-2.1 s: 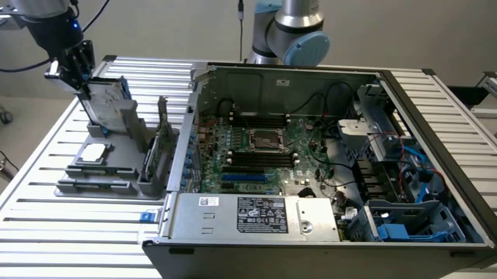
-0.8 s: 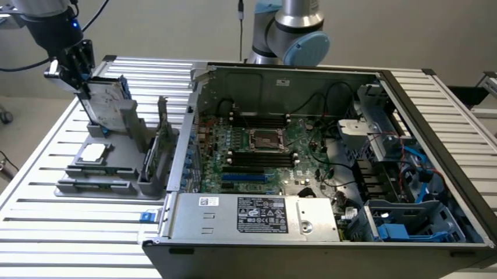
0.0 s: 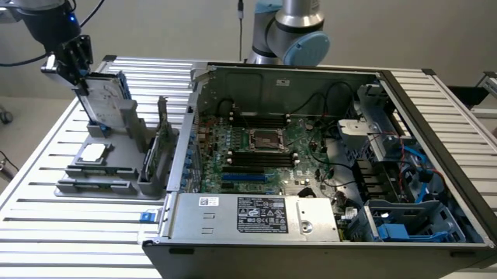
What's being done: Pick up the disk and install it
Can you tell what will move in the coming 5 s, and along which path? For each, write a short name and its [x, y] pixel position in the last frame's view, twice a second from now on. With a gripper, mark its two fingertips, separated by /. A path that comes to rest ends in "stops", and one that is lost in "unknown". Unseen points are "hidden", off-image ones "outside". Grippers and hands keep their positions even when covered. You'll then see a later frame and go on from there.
hard drive in blue caddy: [106, 102] [104, 93] [101, 85] [99, 76] [98, 68] [103, 58] [107, 48] [115, 40] [123, 34] [131, 29] [141, 29]
gripper: [91, 90]/[86, 97] [88, 85]/[83, 91] [84, 76]/[79, 83] [80, 67]/[75, 74] [80, 57]/[76, 64] [83, 47]/[78, 53] [88, 36]/[83, 43] [95, 26]/[90, 32] [102, 15]/[97, 21] [110, 8]/[105, 15] [120, 8]/[115, 15]

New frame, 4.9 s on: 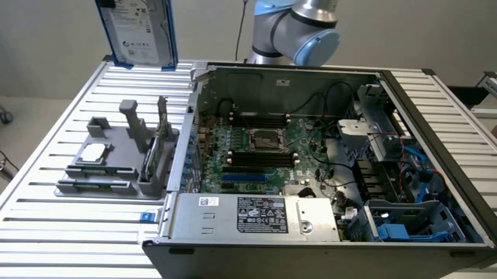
hard drive in blue caddy: [139, 29] [150, 29] [161, 30] [172, 30] [185, 33] [198, 36] [212, 38] [227, 41] [242, 44] [256, 47] [272, 51]
gripper: [118, 8]/[113, 15] [128, 8]/[123, 15] [140, 8]/[135, 15] [151, 9]/[148, 16] [164, 11]/[161, 19] [176, 15]/[173, 22] [192, 19]/[189, 27] [207, 23]/[205, 31] [222, 27]/[221, 35] [235, 30]/[234, 39] [248, 35]/[248, 44]

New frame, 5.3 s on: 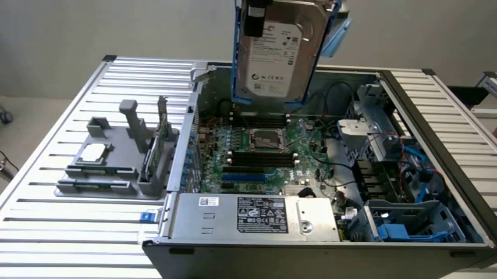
hard drive in blue caddy: [281, 53] [296, 57] [312, 61] [331, 65] [350, 69] [369, 75] [385, 81] [400, 91] [417, 101] [435, 112] [453, 123]
gripper: [255, 38]/[256, 47] [269, 42]/[270, 52] [283, 47]/[285, 57] [300, 52]/[303, 63] [320, 57]/[324, 68] [337, 63]/[342, 75] [351, 71]/[357, 84] [366, 80]/[372, 94] [381, 90]/[389, 105] [399, 100]/[409, 116] [419, 110]/[430, 127]

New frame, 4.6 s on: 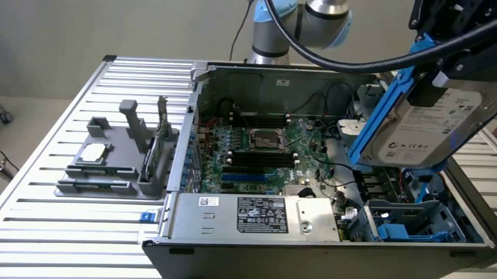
hard drive in blue caddy: [438, 114] [457, 125] [469, 134] [470, 140] [470, 146] [471, 152] [470, 158] [463, 162] [456, 167] [451, 170] [446, 173]
gripper: [403, 102]/[413, 118] [423, 112]/[434, 129] [440, 124]/[452, 142] [449, 132]/[461, 151] [448, 133]/[460, 151] [444, 139]/[456, 157] [439, 144]/[450, 162] [434, 149]/[445, 167] [429, 154]/[439, 171] [426, 157]/[435, 174] [423, 161]/[432, 178]

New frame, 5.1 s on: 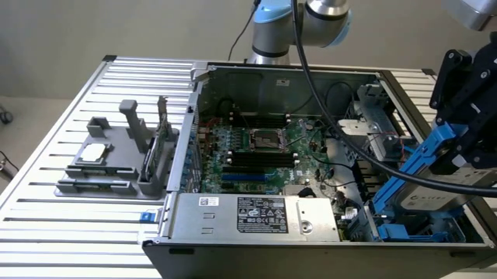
hard drive in blue caddy: [445, 174] [442, 176] [440, 178] [437, 181] [435, 184] [432, 188] [429, 192] [416, 206] [400, 222] stops
gripper: [422, 161]/[431, 178] [420, 164]/[429, 181] [417, 168]/[426, 184] [414, 171]/[423, 187] [412, 174]/[420, 190] [409, 177]/[417, 193] [406, 181]/[413, 197] [403, 183]/[411, 199] [400, 182]/[410, 204] [399, 183]/[409, 204] [402, 185]/[407, 197]

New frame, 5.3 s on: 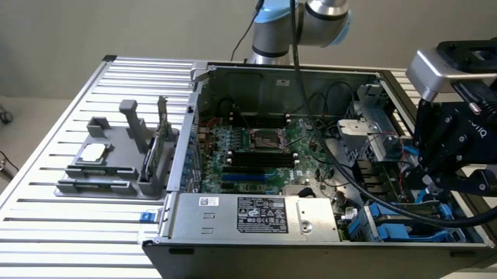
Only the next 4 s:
gripper: [407, 189]/[409, 192] [418, 190]/[419, 190] [422, 189]/[423, 190] [422, 190]/[423, 190] [422, 189]/[423, 190] [421, 187]/[424, 192] [419, 183]/[426, 197] stops

